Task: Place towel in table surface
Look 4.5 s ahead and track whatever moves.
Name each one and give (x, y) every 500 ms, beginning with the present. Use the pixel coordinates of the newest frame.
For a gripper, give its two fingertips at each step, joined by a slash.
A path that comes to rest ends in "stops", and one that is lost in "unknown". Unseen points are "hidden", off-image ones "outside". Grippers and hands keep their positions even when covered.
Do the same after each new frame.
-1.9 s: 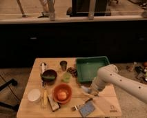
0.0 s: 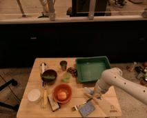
blue-gray towel: (91, 93) (92, 93) (93, 93) (94, 93) (94, 93) (94, 93) (94, 93) (94, 92) (94, 93) (93, 96)
robot's right gripper: (93, 95)/(93, 93) (94, 95)/(94, 94) (96, 95)/(96, 94) (96, 95)/(96, 94) (95, 95)/(95, 94) (94, 95)/(94, 94) (94, 95)/(94, 94) (95, 98)/(94, 91) (97, 102)/(94, 87) (97, 102)/(95, 86)

